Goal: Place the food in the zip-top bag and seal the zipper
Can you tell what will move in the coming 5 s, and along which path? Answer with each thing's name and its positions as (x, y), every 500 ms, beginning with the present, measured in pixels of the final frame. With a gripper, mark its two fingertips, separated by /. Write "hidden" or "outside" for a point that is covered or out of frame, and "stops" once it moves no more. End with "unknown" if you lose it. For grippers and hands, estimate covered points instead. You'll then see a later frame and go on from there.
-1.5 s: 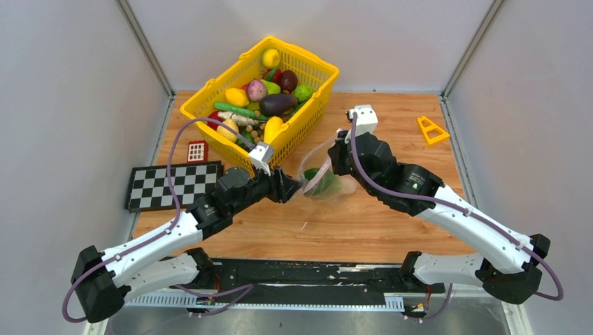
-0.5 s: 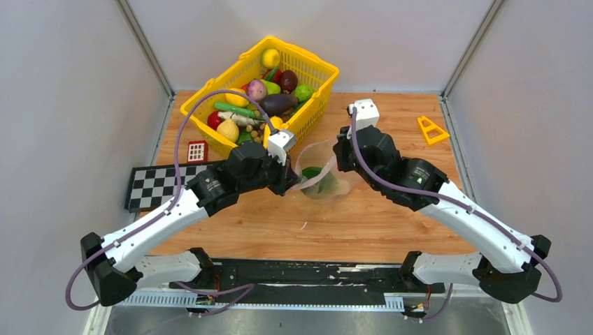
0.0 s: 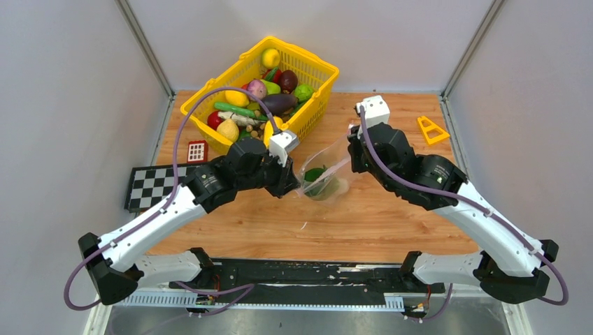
clear zip-top bag: (325, 173) (328, 176) (332, 178) (334, 180) (336, 180) (343, 179) stops
yellow basket of toy produce: (260, 105) (260, 105) (260, 105) (261, 105) (271, 118) (275, 128) stops
purple eggplant: (278, 104) (278, 104) (278, 104) (278, 104) (286, 114) (292, 123) (292, 123) (292, 123) (292, 120) (292, 104) (310, 133)
pale yellow pear: (228, 130) hidden hidden hidden hidden (256, 163) (256, 163) (256, 163) (256, 163) (256, 163) hidden
grey toy fish: (243, 119) hidden hidden hidden hidden hidden (265, 149) (265, 149) (265, 149) (265, 149) hidden
green and white bok choy: (324, 183) (329, 185) (333, 187) (335, 188) (338, 187) (344, 183) (341, 186) (340, 187) (340, 187) (340, 186) (344, 183)
robot's left gripper: (299, 183)/(300, 185) (283, 158)/(304, 174) (254, 122)/(281, 128) (247, 124)/(273, 128) (280, 142)/(301, 156) (279, 140)/(301, 156) (269, 110)/(293, 120) (280, 114)/(301, 125) (282, 123)/(297, 132) (273, 109)/(291, 119) (293, 150)/(306, 166)
robot's right gripper: (351, 147)/(352, 146) (360, 136)/(361, 136) (344, 153)/(345, 153) (339, 157)/(340, 157) (343, 156)/(344, 156) (353, 154)/(354, 153) (350, 156)/(351, 155) (345, 158)/(346, 158) (344, 159)/(344, 159) (345, 155)/(345, 155) (350, 143)/(351, 143)

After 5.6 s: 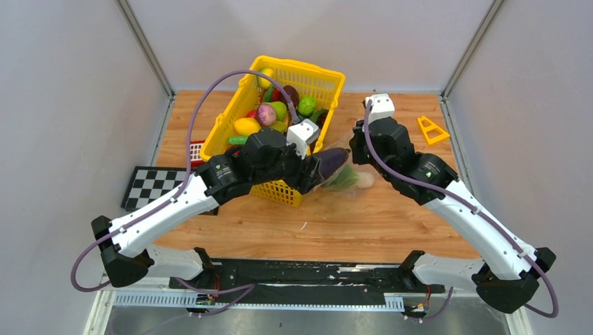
clear zip-top bag: (344, 172) (349, 174) (352, 182) (346, 189) (343, 190) (346, 185) (347, 184) (345, 184) stops
purple eggplant: (329, 164) (336, 157) (339, 163) (339, 173) (342, 174) (357, 181) (364, 184) (362, 183) stops
green and white bok choy: (348, 179) (353, 185) (355, 193) (346, 200) (344, 201) (344, 198) stops
robot's left gripper: (306, 163)/(322, 178) (309, 155)/(326, 168) (318, 159)/(332, 177) (321, 165)/(331, 186) (328, 165)/(339, 185) (323, 153)/(339, 178) (295, 144)/(317, 167) (252, 127)/(280, 136) (245, 146)/(267, 151) (250, 148)/(262, 150) (258, 147)/(258, 147)
robot's right gripper: (352, 142)/(352, 142) (353, 151)/(354, 151) (347, 158)/(348, 158) (343, 164)/(344, 164) (343, 165)/(344, 164) (346, 161)/(347, 161) (348, 161)/(348, 161) (347, 163)/(347, 162) (345, 164)/(345, 164) stops

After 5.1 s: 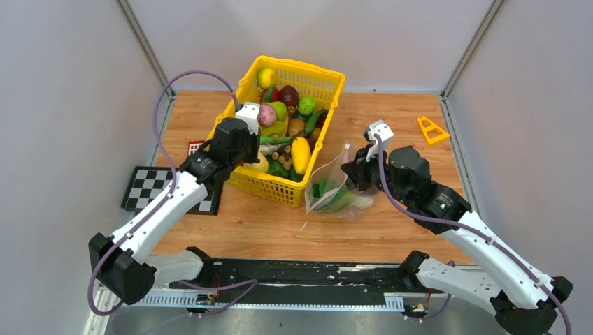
clear zip-top bag: (340, 185) (340, 185) (342, 185) (345, 184) (348, 183) (347, 183) (351, 185) (352, 184) (350, 185) (347, 186) (343, 185)
purple eggplant: (358, 182) (358, 182) (361, 183) (365, 185) (366, 187) (365, 193) stops
pale yellow pear: (256, 163) (260, 155) (284, 154) (310, 163) (331, 172) (337, 169) (345, 170) (352, 179) (360, 184) (356, 185) (351, 185)
robot's left gripper: (257, 146)/(257, 146) (257, 137)/(257, 137) (280, 133)/(280, 133) (316, 142)/(316, 142) (336, 153)/(336, 153) (339, 151)/(339, 151) (349, 154)/(349, 154) (346, 159)/(353, 164) (336, 149)/(353, 163) (324, 151)/(342, 168) (329, 165)/(329, 165)
robot's right gripper: (342, 165)/(343, 165) (342, 165)/(343, 165) (343, 164)/(344, 164) (350, 161)/(351, 160) (350, 162)/(350, 162) (356, 162)/(357, 162) (355, 163)/(356, 163) (360, 159)/(361, 159) (361, 159)/(361, 159) (354, 162)/(355, 161) (348, 162)/(349, 162)

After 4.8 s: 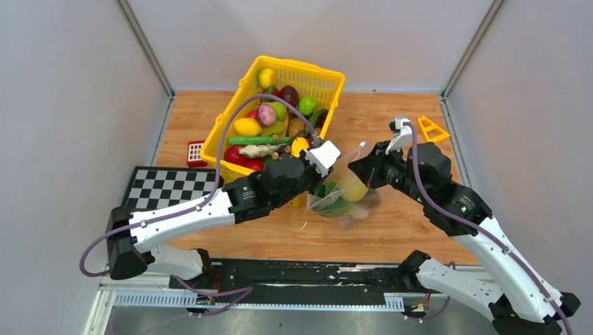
clear zip-top bag: (345, 187) (341, 182) (339, 177) (343, 175) (352, 177) (348, 181) stops
purple eggplant: (365, 197) hidden hidden hidden hidden (360, 182) hidden hidden hidden hidden hidden
pale yellow pear: (352, 186) (350, 184) (349, 182) (350, 180) (360, 173) (345, 170) (349, 170) stops
green and white bok choy: (339, 204) (336, 194) (334, 187) (337, 187) (345, 193) stops
robot's left gripper: (324, 162)/(330, 168) (336, 163)/(336, 163) (344, 156)/(344, 156) (341, 154)/(341, 154) (345, 149)/(345, 149) (330, 162)/(330, 162) (316, 152)/(333, 158) (278, 131)/(305, 141) (245, 139)/(271, 138) (244, 150)/(266, 141) (235, 147)/(259, 140)
robot's right gripper: (350, 164)/(351, 164) (349, 159)/(357, 157) (350, 171)/(365, 169) (357, 179)/(366, 180) (382, 149)/(383, 149) (362, 156)/(363, 156) (365, 155)/(366, 155) (368, 157)/(368, 156) (365, 157)/(366, 156) stops

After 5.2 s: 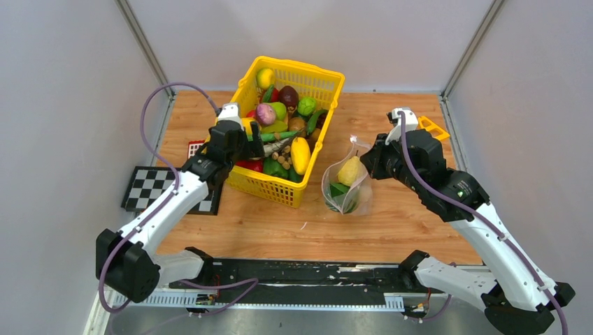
clear zip-top bag: (347, 180) (347, 181) (347, 181) (347, 181) (347, 181) (346, 181) (345, 180) (345, 180) (346, 182) (336, 184) (336, 185)
pale yellow pear: (350, 171) (349, 172) (349, 172) (349, 172) (349, 172) (348, 171) (348, 171) (349, 172) (349, 177) (340, 179) (340, 182)
grey toy fish: (270, 148) (270, 148) (268, 149) (261, 140) (254, 123) (283, 140) (298, 178) (308, 174) (321, 172) (318, 166) (323, 173)
green and white bok choy: (347, 195) (347, 196) (347, 196) (347, 196) (346, 196) (345, 195) (344, 194) (343, 195) (345, 197) (333, 200) (336, 202)
robot's left gripper: (234, 146)/(260, 142) (247, 148)/(269, 154) (254, 156)/(256, 156) (248, 151)/(248, 151) (237, 137)/(237, 137) (269, 150)/(269, 150) (277, 186)/(277, 186) (291, 180)/(291, 180) (305, 177)/(305, 177) (305, 172)/(305, 172) (317, 171)/(317, 171)
robot's right gripper: (362, 157)/(363, 157) (361, 158)/(362, 158) (361, 159)/(362, 159) (361, 159)/(362, 159) (361, 158)/(362, 158) (359, 156)/(360, 156) (357, 154)/(358, 154) (355, 155)/(356, 155) (349, 160)/(349, 160) (339, 160)/(340, 160) (339, 161)/(340, 161)

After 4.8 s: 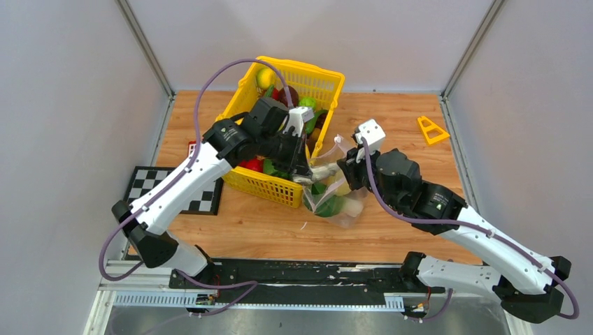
clear zip-top bag: (335, 186) (337, 184) (336, 184) (337, 186) (339, 187) (340, 187) (342, 186) (341, 186) (340, 193) (335, 192) (328, 199)
pale yellow pear: (339, 183) (341, 181) (340, 181) (340, 183) (341, 183) (343, 184) (345, 184) (346, 184) (344, 190) (340, 191) (336, 195)
grey toy fish: (321, 173) (326, 173) (324, 185) (324, 189) (326, 189) (328, 190) (330, 191) (331, 192) (328, 191) (324, 191) (319, 196)
green and white bok choy: (335, 204) (337, 199) (340, 200) (342, 202) (344, 201) (344, 201) (345, 201) (344, 201) (341, 206) (335, 204) (324, 210)
robot's left gripper: (310, 175)/(310, 175) (310, 166)/(327, 173) (300, 172)/(314, 182) (308, 183)/(317, 196) (309, 192)/(318, 207) (311, 195)/(319, 208) (312, 195)/(318, 204) (320, 193)/(320, 193) (330, 181)/(330, 181) (330, 175)/(330, 175) (331, 164)/(336, 169)
robot's right gripper: (338, 161)/(339, 161) (341, 161)/(342, 161) (339, 161)/(340, 160) (333, 162)/(334, 162) (334, 160)/(335, 160) (336, 161)/(337, 160) (340, 160)/(341, 160) (343, 161)/(344, 161) (341, 170)/(341, 170) (336, 178)/(337, 177) (335, 176)/(336, 175)

